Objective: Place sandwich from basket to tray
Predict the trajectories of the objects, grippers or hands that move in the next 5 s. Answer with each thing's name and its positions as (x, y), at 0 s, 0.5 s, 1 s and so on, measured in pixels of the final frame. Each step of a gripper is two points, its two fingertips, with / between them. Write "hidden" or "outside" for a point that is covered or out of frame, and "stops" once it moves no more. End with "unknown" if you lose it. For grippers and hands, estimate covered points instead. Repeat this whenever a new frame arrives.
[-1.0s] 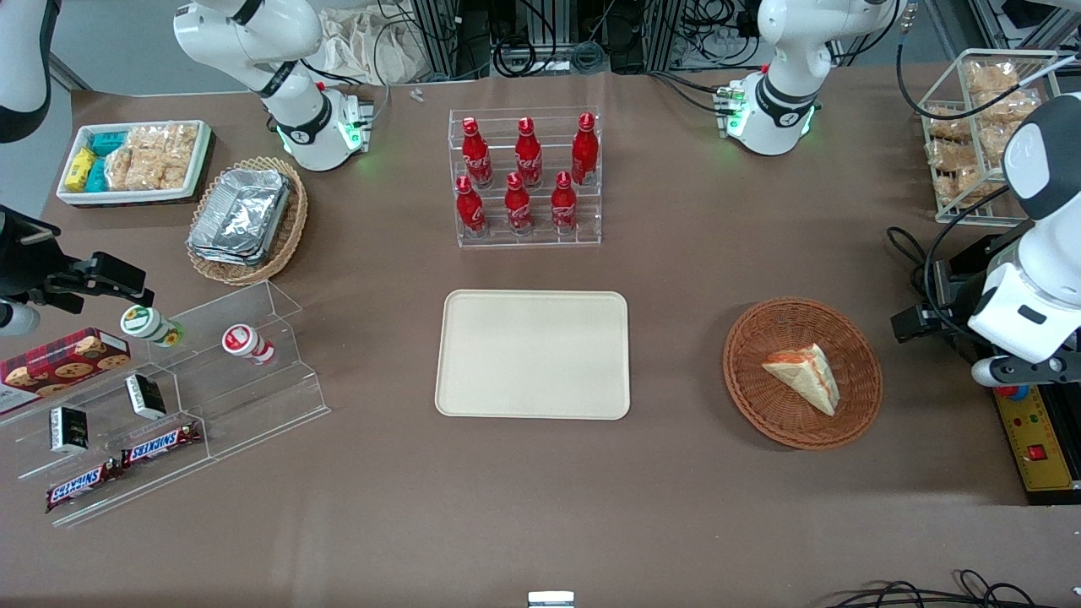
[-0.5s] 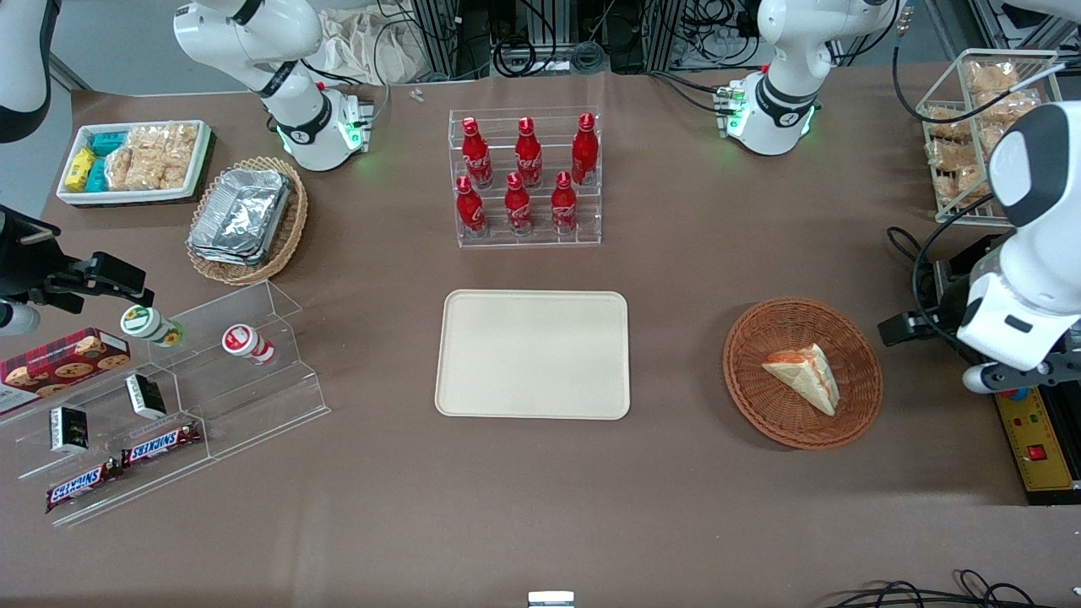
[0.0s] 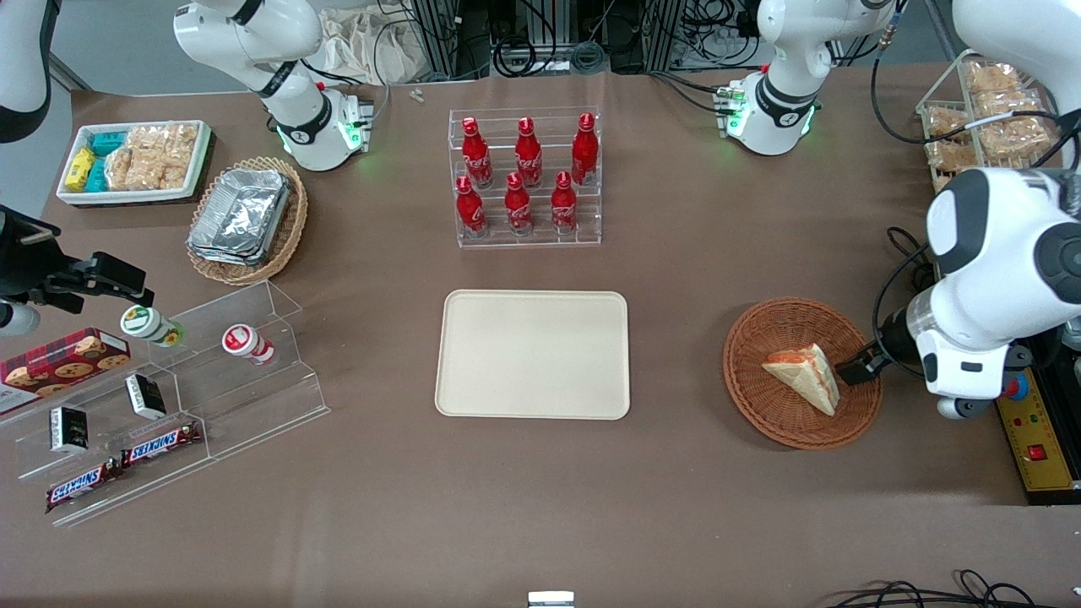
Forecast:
triangular sandwich: (806, 375) (806, 375) (806, 375) (806, 375) (806, 375) (808, 381) (848, 380) (840, 364) (729, 351) (644, 354) (609, 363)
gripper: (849, 379)/(888, 344) (829, 393)/(853, 352) (814, 391)/(838, 351) (809, 385)/(832, 346) (803, 386)/(825, 350) (809, 383)/(817, 369) (849, 384)/(855, 375) (855, 357)/(864, 349) (720, 340)/(731, 337) (628, 352)/(638, 350) (604, 363)/(613, 362)

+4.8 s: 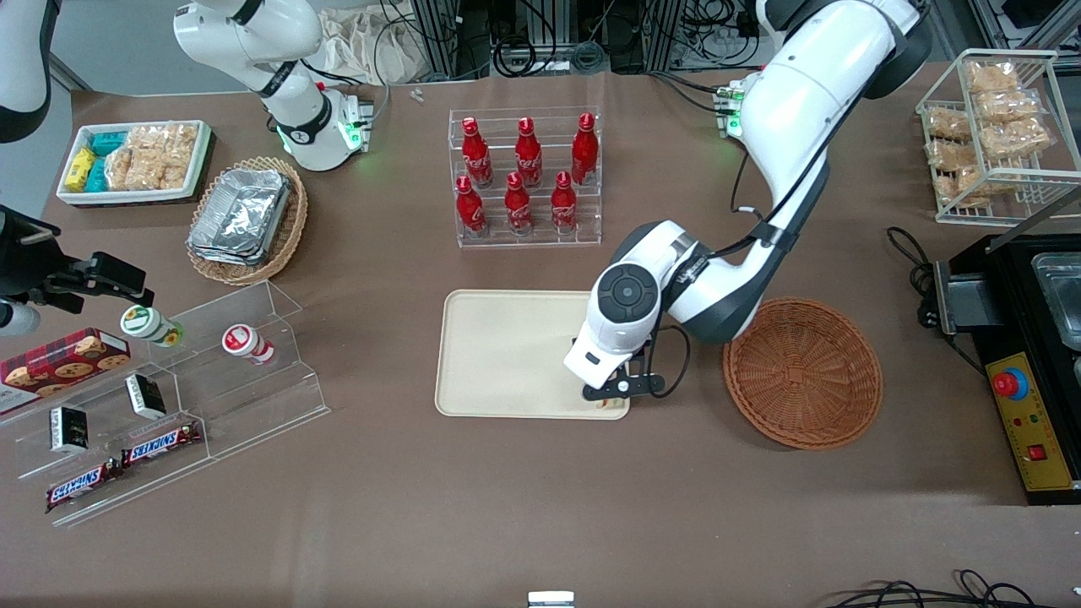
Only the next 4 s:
gripper: (605, 361)/(615, 359) (601, 355)/(608, 354) (589, 357)/(619, 352) (610, 369)/(656, 348) (683, 372)/(733, 348) (764, 341)/(821, 321) (812, 329)/(872, 315) (842, 309)/(902, 301) unknown

